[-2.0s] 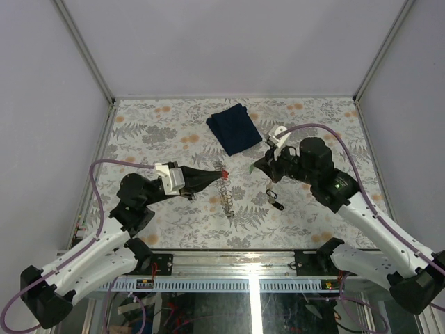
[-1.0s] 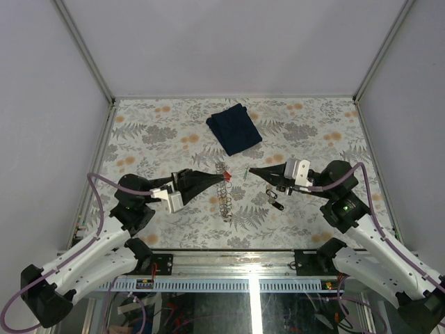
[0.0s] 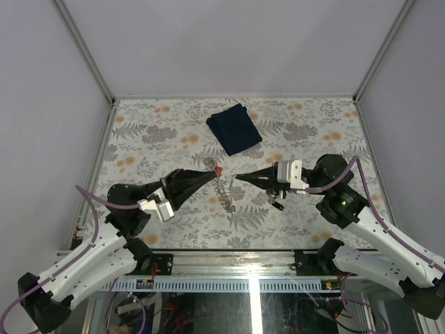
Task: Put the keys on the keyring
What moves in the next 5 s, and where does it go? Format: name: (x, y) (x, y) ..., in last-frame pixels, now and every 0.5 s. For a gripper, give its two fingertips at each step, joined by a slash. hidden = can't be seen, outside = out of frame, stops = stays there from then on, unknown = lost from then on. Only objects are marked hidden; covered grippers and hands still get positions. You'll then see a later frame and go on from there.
large metal keyring with small rings: (220, 185) (213, 187) (211, 185) (210, 185) (213, 185) (215, 185) (215, 185) (215, 185) (217, 186) (215, 186) (216, 190)
key with green tag: (232, 181) (225, 178) (220, 179) (218, 180) (219, 179) (221, 178) (221, 177) (218, 177) (216, 177) (215, 178) (215, 181)
robot's left gripper: (217, 174)/(217, 174) (210, 170)/(210, 170) stops
robot's right gripper: (236, 175)/(236, 175) (227, 171)/(227, 171) (221, 174)/(221, 174) (219, 173)/(219, 173) (218, 172)/(218, 172) (218, 170)/(218, 170) (218, 168)/(218, 168) (219, 167)/(219, 167) (218, 169)/(218, 169) (223, 170)/(224, 162) (232, 173)/(233, 163)

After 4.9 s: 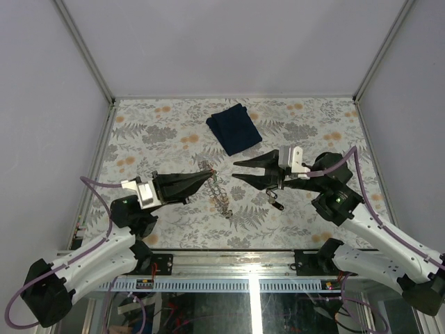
large metal keyring with small rings: (217, 189) (213, 193) (216, 193) (216, 195) (218, 195) (217, 195) (217, 193) (220, 199) (232, 196) (244, 200) (235, 204)
key with green tag: (215, 180) (213, 184) (216, 186) (218, 187) (218, 186) (218, 187) (216, 187) (220, 189) (237, 189) (248, 195) (249, 199)
key with red tag: (213, 173) (216, 177) (219, 177) (218, 179) (217, 178) (218, 179) (218, 177) (220, 182) (233, 181) (248, 191) (251, 196)
robot's left gripper: (211, 171)/(211, 172) (209, 174)/(209, 175) (212, 176)/(212, 176) (213, 177)/(213, 177) (214, 177)/(214, 177) (214, 177)/(214, 177) (215, 177)/(215, 177) (212, 173)/(214, 181) (214, 167)/(217, 175) (215, 170)/(218, 178) (232, 179)/(233, 187)
robot's right gripper: (232, 173)/(234, 163) (222, 179)/(221, 170) (218, 178)/(217, 169) (217, 178)/(216, 172) (217, 179)/(216, 172) (216, 180)/(216, 175) (217, 180)/(216, 177) (219, 181)/(219, 181) (235, 178)/(235, 178) (248, 189)/(248, 189) (242, 192)/(242, 192)

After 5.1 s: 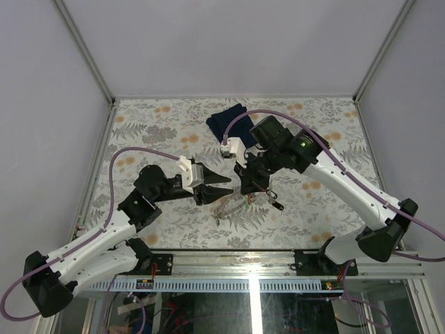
large metal keyring with small rings: (232, 205) (228, 207) (229, 210) (232, 210) (234, 207) (232, 207) (228, 205) (221, 195) (212, 189) stops
key with green tag: (249, 200) (247, 203) (246, 203) (244, 203) (244, 204) (241, 202) (233, 196) (222, 186) (212, 180) stops
key with red tag: (251, 198) (244, 198) (240, 198) (237, 196) (236, 195) (235, 196) (233, 193) (222, 179) (211, 173) stops
robot's left gripper: (233, 181)/(234, 190) (237, 184)/(237, 193) (237, 188)/(237, 196) (238, 190)/(238, 196) (237, 192)/(237, 196) (238, 193)/(238, 194) (232, 189)/(232, 189) (220, 175)/(220, 175) (207, 169)/(207, 169) stops
robot's right gripper: (242, 193)/(242, 193) (240, 193)/(240, 193) (239, 194)/(239, 194) (238, 194)/(238, 194) (238, 194)/(238, 194) (238, 195)/(238, 190) (238, 171)/(244, 158) (232, 163)/(241, 150) (218, 157)/(226, 149) (209, 166)/(214, 160) (212, 165)/(212, 165)

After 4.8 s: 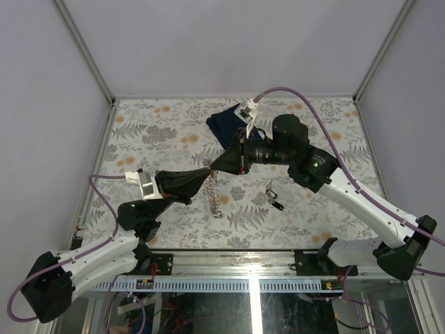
key with green tag: (213, 179) (215, 178) (218, 177) (215, 177) (217, 180) (220, 183) (220, 184) stops
robot's right gripper: (211, 165)/(212, 164) (215, 164)/(215, 164) (217, 165)/(217, 165) (217, 167)/(218, 166) (227, 171)/(231, 162) (222, 170)/(224, 161) (221, 175)/(222, 170) (220, 175)/(220, 175) (220, 176)/(220, 176) (220, 177)/(222, 171) (227, 177)/(228, 167)

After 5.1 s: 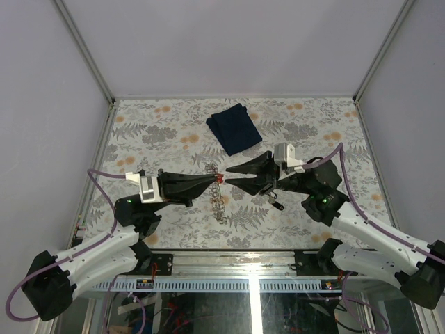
large metal keyring with small rings: (216, 193) (219, 196) (220, 196) (220, 196) (224, 195) (232, 194) (240, 199) (240, 203) (234, 205) stops
key with green tag: (217, 186) (219, 188) (220, 189) (220, 189) (225, 188) (234, 186) (243, 193) (244, 198) (239, 199) stops
key with red tag: (220, 179) (221, 180) (222, 181) (222, 182) (227, 181) (239, 183) hidden (241, 195) (238, 194) stops
robot's left gripper: (216, 175)/(216, 175) (218, 177)/(218, 178) (218, 177)/(218, 178) (219, 177)/(219, 177) (218, 174)/(219, 179) (215, 165)/(217, 174) (215, 171)/(218, 178) (224, 177)/(226, 183) (231, 181)/(232, 189) (233, 185)/(234, 193) (235, 187)/(235, 193)
robot's right gripper: (225, 179)/(226, 169) (223, 181)/(223, 174) (221, 181)/(221, 176) (220, 182)/(220, 178) (220, 178)/(220, 178) (235, 174)/(235, 174) (243, 184)/(243, 184) (247, 190)/(247, 190) (239, 192)/(239, 192) stops

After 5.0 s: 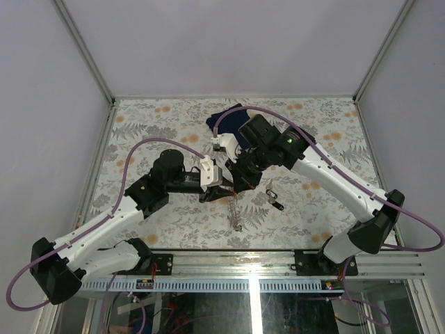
large metal keyring with small rings: (234, 206) (234, 205) (232, 202) (226, 194) (219, 186) (218, 188) (224, 193) stops
key with green tag: (236, 199) (237, 198) (235, 195) (229, 186) (222, 177) (220, 180) (224, 186) (225, 188) (226, 189) stops
key with red tag: (234, 194) (235, 193) (236, 190) (233, 182) (222, 170) (218, 171) (226, 178) (228, 180) (229, 181) (227, 180) (225, 178)
robot's left gripper: (235, 187)/(235, 193) (237, 188)/(237, 189) (234, 185)/(234, 186) (227, 178)/(227, 178) (216, 165)/(216, 165) (215, 169)/(216, 170) (221, 175)/(221, 176) (223, 176)/(223, 177) (224, 178)/(224, 178) (224, 178)/(224, 178) (221, 168)/(223, 179)
robot's right gripper: (236, 191)/(236, 191) (237, 191)/(237, 191) (238, 182)/(240, 178) (239, 164)/(244, 156) (229, 166)/(233, 159) (230, 176)/(233, 167) (231, 180)/(232, 169) (230, 183)/(231, 174) (228, 181)/(228, 176) (227, 179)/(227, 179) (228, 175)/(228, 175)

